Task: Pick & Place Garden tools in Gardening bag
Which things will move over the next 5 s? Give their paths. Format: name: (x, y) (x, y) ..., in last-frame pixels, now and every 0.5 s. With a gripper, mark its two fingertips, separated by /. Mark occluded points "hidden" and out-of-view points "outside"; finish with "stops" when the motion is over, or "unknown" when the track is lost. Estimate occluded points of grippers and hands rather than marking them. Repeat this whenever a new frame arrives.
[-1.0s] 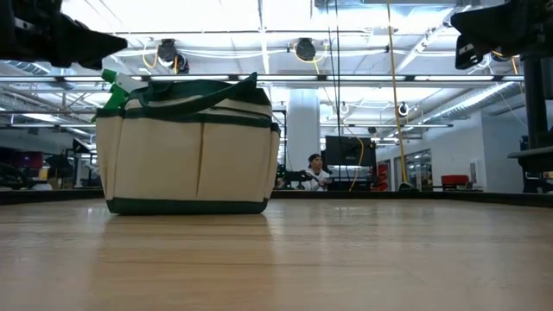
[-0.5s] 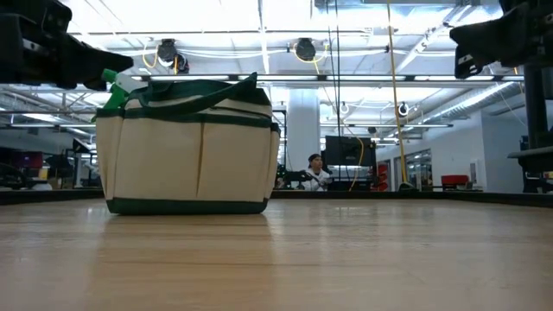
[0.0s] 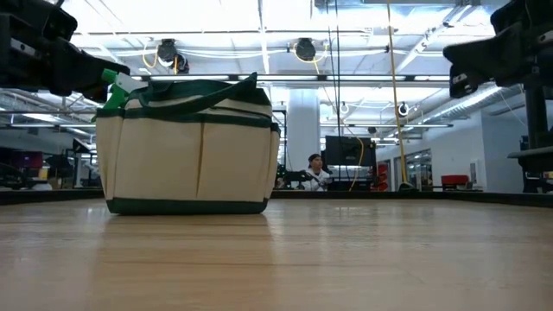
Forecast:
robot's left gripper: (129, 72)/(127, 71) (129, 71)/(127, 70) (129, 71)/(127, 70) (129, 71)/(127, 70) (129, 71)/(127, 70) (129, 71)/(128, 70) (124, 69)/(122, 68) (118, 68)/(116, 67) stops

